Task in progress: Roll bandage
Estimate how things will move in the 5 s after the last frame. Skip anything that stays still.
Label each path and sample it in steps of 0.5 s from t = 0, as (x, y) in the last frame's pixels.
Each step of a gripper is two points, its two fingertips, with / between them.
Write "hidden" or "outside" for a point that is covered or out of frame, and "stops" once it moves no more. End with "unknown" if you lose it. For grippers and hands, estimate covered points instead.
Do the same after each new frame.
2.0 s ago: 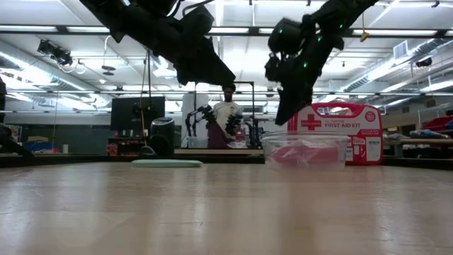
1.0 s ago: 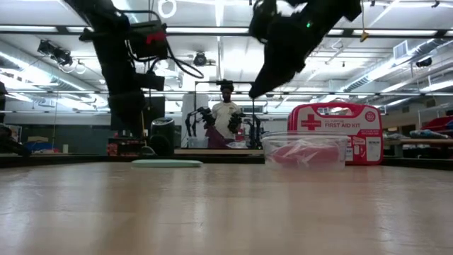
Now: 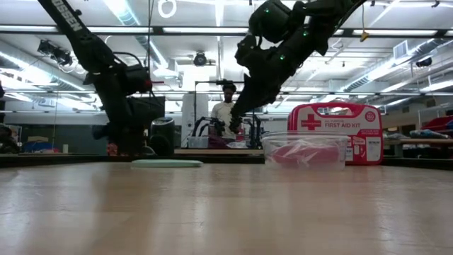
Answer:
pale green lid: (167, 163) (169, 163) (177, 164) (182, 164) (183, 164) (178, 165) (166, 167) (161, 168) stops
robot's left gripper: (134, 158)/(142, 156) (141, 165)/(150, 162) (152, 164)/(160, 160) (158, 161)/(165, 156) (168, 155)/(175, 152) (165, 166)/(169, 165) (152, 162)/(154, 154) (149, 142)/(153, 137) (125, 153)/(128, 153) (132, 164)/(135, 164) (134, 167)/(137, 168)
robot's right gripper: (231, 112)/(233, 114) (231, 111)/(232, 112) (231, 112)/(233, 112) (233, 113)/(234, 114) (233, 113)/(234, 114) (234, 114)/(235, 115) (237, 117)/(238, 118) (246, 110)/(244, 108) (230, 116)/(228, 114) (214, 154)/(214, 150) (220, 170)/(218, 162)

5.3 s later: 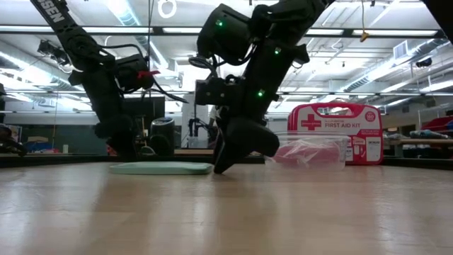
pale green lid: (161, 168) (159, 169) (160, 169) (168, 167) (178, 163) (188, 162) (222, 171) (225, 171) (225, 171) (225, 171) (221, 168)
robot's left gripper: (137, 167)/(136, 169) (142, 166)/(133, 171) (148, 160)/(136, 169) (154, 157)/(144, 164) (164, 144)/(158, 150) (167, 134)/(162, 140) (179, 115)/(174, 122) (167, 131)/(161, 137) (171, 142)/(169, 145) (176, 143)/(174, 145) (174, 145)/(171, 147)
robot's right gripper: (217, 173)/(215, 165) (216, 174)/(214, 166) (218, 177)/(215, 171) (229, 172)/(226, 167) (234, 173)/(230, 169) (238, 171)/(232, 167) (227, 147)/(224, 145) (265, 141)/(259, 137) (290, 167)/(285, 157) (289, 175)/(282, 161) (285, 178)/(276, 162)

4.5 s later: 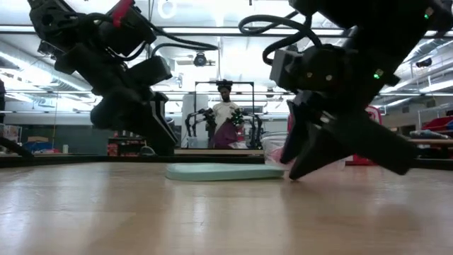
pale green lid: (225, 171) (221, 168) (217, 164) (214, 156) (220, 135) (242, 108) (234, 151) (229, 171) (229, 171) (229, 171) (230, 165)
robot's left gripper: (176, 143)/(174, 145) (174, 145)/(171, 147) (174, 145)/(171, 147) (171, 147)/(168, 149) (190, 121)/(189, 123) (211, 89)/(211, 90) (191, 92)/(190, 93) (189, 120)/(178, 125) (185, 135)/(175, 143) (181, 142)/(171, 148) (175, 146)/(163, 152)
robot's right gripper: (289, 175)/(282, 161) (285, 178)/(276, 162) (280, 179)/(275, 170) (261, 140)/(261, 140) (263, 98)/(263, 98) (266, 53)/(266, 53) (272, 64)/(272, 64) (270, 97)/(269, 96) (234, 158)/(229, 147) (228, 182)/(223, 162) (233, 165)/(232, 163)

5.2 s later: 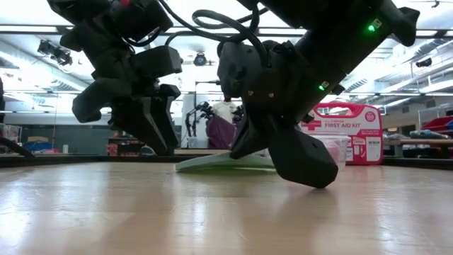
pale green lid: (231, 161) (228, 140) (225, 131) (228, 127) (240, 106) (258, 75) (275, 79) (293, 91) (310, 103) (299, 120) (285, 111)
clear plastic container: (305, 150) (307, 150) (307, 150) (307, 150) (308, 150) (308, 150) (309, 150) (309, 150) (309, 150) (304, 151) (283, 152)
pink bandage in plastic wrap: (306, 154) (307, 154) (307, 154) (307, 154) (308, 154) (308, 154) (309, 154) (309, 154) (309, 154) (303, 155) (281, 156)
robot's left gripper: (176, 145)/(164, 151) (190, 134)/(178, 141) (201, 121)/(194, 129) (201, 120)/(201, 121) (224, 84)/(224, 86) (238, 56)/(238, 58) (247, 49)/(247, 50) (242, 76)/(244, 82) (242, 83)/(245, 87) (244, 83)/(246, 87) (237, 94)/(238, 98)
robot's right gripper: (233, 154)/(233, 154) (235, 108)/(235, 108) (226, 91)/(226, 91) (248, 73)/(248, 68) (291, 73)/(290, 69) (309, 65)/(308, 60) (298, 74)/(298, 69) (319, 79)/(319, 77) (335, 106)/(335, 104) (329, 135)/(327, 132) (310, 119)/(310, 119)

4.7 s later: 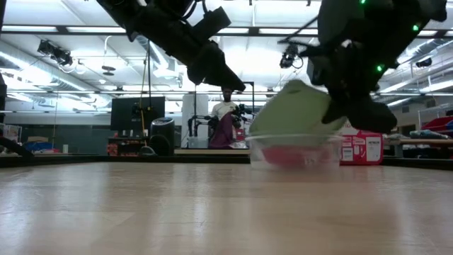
pale green lid: (298, 115) (276, 108) (266, 93) (266, 91) (265, 101) (263, 109) (258, 106) (257, 105) (256, 111) (257, 120) (266, 121)
clear plastic container: (295, 152) (274, 152) (265, 150) (265, 149) (264, 150) (262, 150) (258, 151) (260, 151) (260, 151) (260, 152) (270, 146)
pink bandage in plastic wrap: (296, 156) (272, 156) (262, 155) (262, 155) (261, 155) (258, 154) (256, 155) (258, 154) (259, 155) (260, 155) (268, 151)
robot's left gripper: (242, 85)/(245, 89) (230, 100)/(230, 105) (221, 90)/(218, 90) (218, 92)/(213, 92) (218, 93)/(214, 93) (225, 102)/(219, 102) (229, 110)/(224, 112) (227, 112)/(222, 114) (225, 103)/(218, 105) (227, 112)/(220, 115) (230, 131)/(226, 137)
robot's right gripper: (324, 121)/(323, 121) (301, 123)/(301, 122) (293, 102)/(293, 102) (295, 91)/(295, 91) (280, 97)/(280, 97) (290, 120)/(289, 118) (295, 135)/(286, 125) (296, 135)/(286, 125) (293, 136)/(283, 126) (289, 136)/(281, 126) (288, 117)/(279, 108)

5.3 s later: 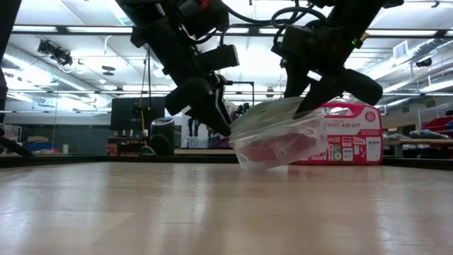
pale green lid: (274, 117) (277, 113) (285, 112) (294, 113) (293, 114) (285, 115) (275, 116) (271, 116) (269, 117) (269, 122) (268, 125)
clear plastic container: (279, 140) (284, 149) (288, 150) (292, 151) (288, 151) (278, 151) (266, 151) (263, 151) stops
pink bandage in plastic wrap: (277, 147) (280, 155) (285, 158) (289, 158) (287, 158) (280, 158) (267, 158) (263, 158) (262, 157) stops
robot's left gripper: (231, 130)/(229, 136) (243, 114)/(241, 120) (242, 115)/(239, 121) (243, 114)/(241, 120) (245, 111)/(243, 116) (253, 103)/(250, 106) (249, 107)/(246, 110) (248, 108)/(245, 111) (250, 103)/(245, 103) (251, 101)/(247, 102) (250, 117)/(246, 119)
robot's right gripper: (294, 119)/(284, 111) (296, 116)/(286, 108) (304, 117)/(293, 111) (312, 110)/(299, 105) (320, 110)/(303, 107) (300, 114)/(287, 110) (282, 118)/(272, 113) (274, 114)/(266, 110) (273, 117)/(266, 112) (265, 114)/(260, 109) (273, 116)/(262, 111)

